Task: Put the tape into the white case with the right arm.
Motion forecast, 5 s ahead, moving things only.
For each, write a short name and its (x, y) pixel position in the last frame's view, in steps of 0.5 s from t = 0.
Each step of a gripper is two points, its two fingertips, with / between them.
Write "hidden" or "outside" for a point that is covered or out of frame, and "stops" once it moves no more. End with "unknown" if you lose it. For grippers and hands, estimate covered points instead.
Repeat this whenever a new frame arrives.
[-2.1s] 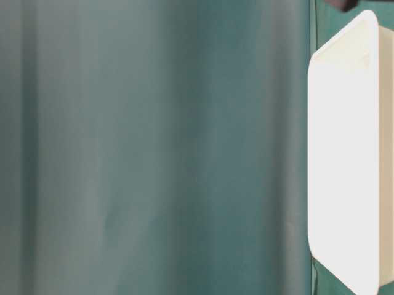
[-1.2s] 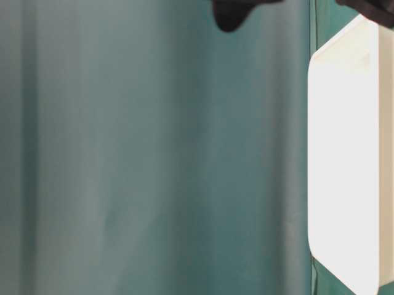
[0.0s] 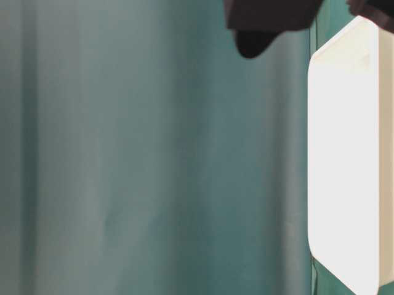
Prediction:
white tape roll: hidden hidden (382, 93) (351, 118) (336, 137) (348, 142) (361, 148) (368, 151) stops
robot's right gripper: outside outside (386, 87)/(379, 90) (304, 141)/(301, 140) (318, 138)/(315, 137) (325, 140)/(308, 135) (326, 77)/(309, 77) outside outside outside outside

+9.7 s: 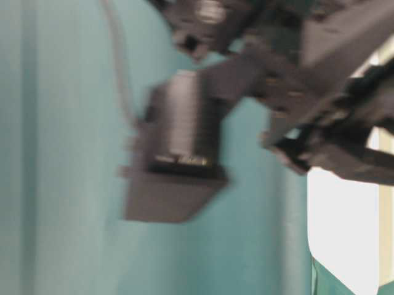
black tape roll: hidden (387, 191) (321, 163) (294, 145) (310, 120) (314, 96) (344, 93) stops
robot's right gripper: outside outside (322, 165)/(318, 163) (305, 152)/(302, 150) (321, 130)/(318, 128) (322, 99)/(319, 98) (331, 107)/(309, 97) (323, 40)/(300, 37) outside outside outside

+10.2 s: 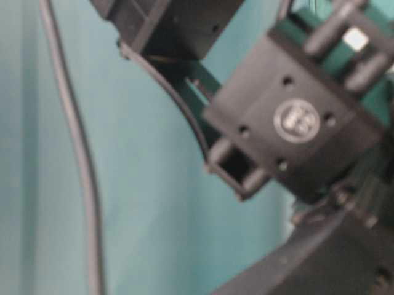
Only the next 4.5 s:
yellow tape roll: hidden hidden hidden (331, 250) (349, 238) (366, 225) (369, 223) stops
robot's right gripper: outside outside (345, 284)/(339, 279) (340, 256)/(334, 252) (336, 245)/(331, 241) (350, 248)/(324, 231) (324, 186)/(301, 174) (327, 74)/(305, 75) outside outside

